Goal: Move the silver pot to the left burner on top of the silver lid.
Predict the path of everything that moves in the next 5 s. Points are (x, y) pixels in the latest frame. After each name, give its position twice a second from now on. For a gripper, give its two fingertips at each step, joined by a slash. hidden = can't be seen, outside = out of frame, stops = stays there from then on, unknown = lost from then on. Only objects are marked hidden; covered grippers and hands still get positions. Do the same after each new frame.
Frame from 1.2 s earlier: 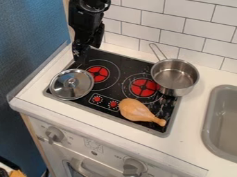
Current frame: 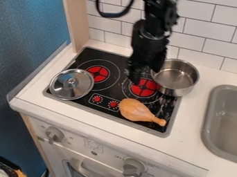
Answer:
silver pot with wire handle: (174, 76) (174, 76) (174, 76) (175, 76) (169, 65) (139, 48) (107, 41) (82, 48) (82, 51) (89, 53) (93, 54)
black robot gripper: (136, 84)/(157, 72) (145, 89)/(167, 81) (153, 93)/(165, 86) (157, 92)/(163, 88) (153, 80)/(158, 75) (125, 67)/(129, 62) (100, 64)/(103, 57) (80, 69)/(82, 61) (82, 71)/(83, 63) (90, 71)/(91, 64) (93, 74)/(94, 66)

